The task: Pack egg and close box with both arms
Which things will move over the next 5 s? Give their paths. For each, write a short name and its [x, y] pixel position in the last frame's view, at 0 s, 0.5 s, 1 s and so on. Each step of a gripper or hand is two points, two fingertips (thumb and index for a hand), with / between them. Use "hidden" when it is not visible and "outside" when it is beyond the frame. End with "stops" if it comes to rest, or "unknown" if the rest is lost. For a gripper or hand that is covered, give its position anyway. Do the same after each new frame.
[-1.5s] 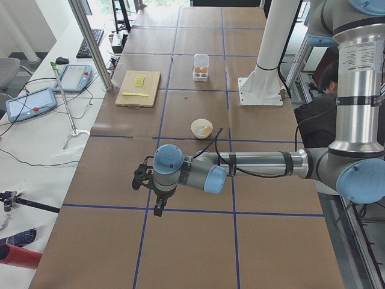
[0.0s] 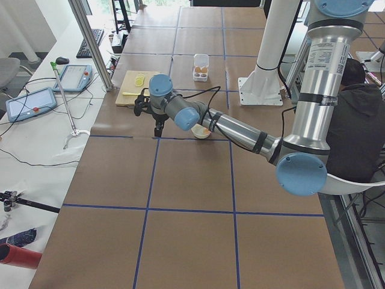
robot's left gripper: [159, 136]/[163, 119] [184, 126]/[182, 111] [197, 128]/[193, 116] [201, 131]/[197, 119] [203, 132]/[200, 121] [206, 133]/[203, 123] [208, 134]/[205, 124] [209, 133]/[206, 124] stops

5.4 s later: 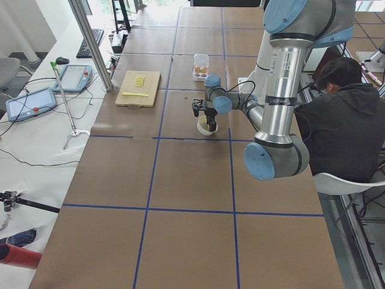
brown egg: [212, 128] [212, 128] [212, 129] [209, 125] [205, 122] [200, 116] [200, 102] [199, 88] [199, 78] hidden hidden
robot's left gripper: [212, 133]/[209, 125] [211, 133]/[209, 126] [212, 134]/[209, 127] [210, 130]/[208, 123] [204, 126]/[202, 119] [199, 122]/[196, 116] [190, 104]/[187, 97] [192, 88]/[188, 80] [201, 76]/[198, 68] [202, 74]/[200, 66] [203, 75]/[201, 67]

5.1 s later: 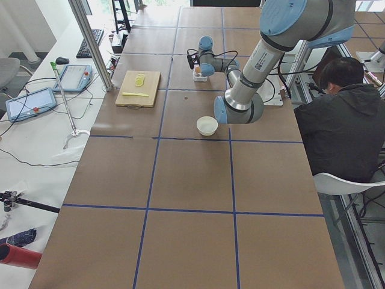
person's hand: outside outside outside [304, 113]/[295, 110] [304, 113]/[296, 111] [305, 113]/[297, 111] [308, 115]/[302, 113] [311, 117]/[307, 115] [313, 118]/[309, 116] [313, 118]/[309, 116] outside
robot's left gripper: [203, 76]/[201, 68] [204, 76]/[201, 65] [201, 72]/[198, 60] [193, 76]/[190, 63] [180, 78]/[178, 65] [173, 87]/[173, 75] [160, 105]/[164, 93] [147, 116]/[155, 106] [144, 120]/[153, 109] [144, 122]/[153, 111] [144, 123]/[152, 113]
robot's right gripper: [189, 1]/outside [189, 0]/outside [189, 0]/outside outside [190, 5]/[191, 2] [192, 22]/[193, 19] [198, 38]/[198, 38] [202, 47]/[202, 47] [204, 55]/[204, 55] [202, 60]/[202, 60] [201, 62]/[201, 62]

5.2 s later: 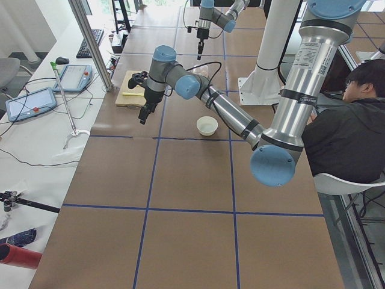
person's hand: outside outside outside [305, 113]/[297, 113] [305, 113]/[297, 112] [305, 113]/[297, 112] [306, 113]/[297, 112] [314, 109]/[307, 108] [324, 104]/[317, 104] outside outside
robot's left gripper: [143, 124]/[152, 113] [137, 141]/[148, 129] [138, 166]/[150, 152] [148, 191]/[160, 175] [152, 204]/[163, 186] [152, 212]/[163, 194] [166, 217]/[174, 197] [172, 213]/[179, 193] [166, 205]/[174, 185] [158, 206]/[167, 186] [157, 207]/[166, 186]
robot's right gripper: [200, 62]/[200, 62] [194, 53]/[194, 52] [184, 35]/[185, 32] [187, 19]/[186, 13] [193, 6]/[192, 2] [195, 5]/[195, 0] stops

